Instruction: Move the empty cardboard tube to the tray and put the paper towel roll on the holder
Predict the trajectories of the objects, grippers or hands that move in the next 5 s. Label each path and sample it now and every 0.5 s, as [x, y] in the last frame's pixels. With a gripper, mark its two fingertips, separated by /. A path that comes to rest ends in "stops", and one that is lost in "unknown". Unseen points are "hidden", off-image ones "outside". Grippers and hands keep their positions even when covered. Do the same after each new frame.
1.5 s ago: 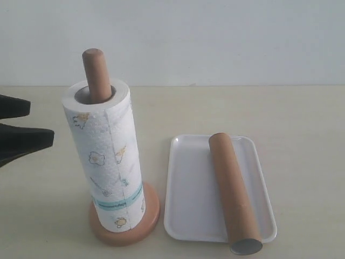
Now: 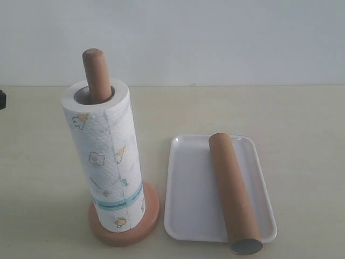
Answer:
robot's left gripper: [7, 94]/[8, 96] outside outside outside outside outside outside outside outside outside outside

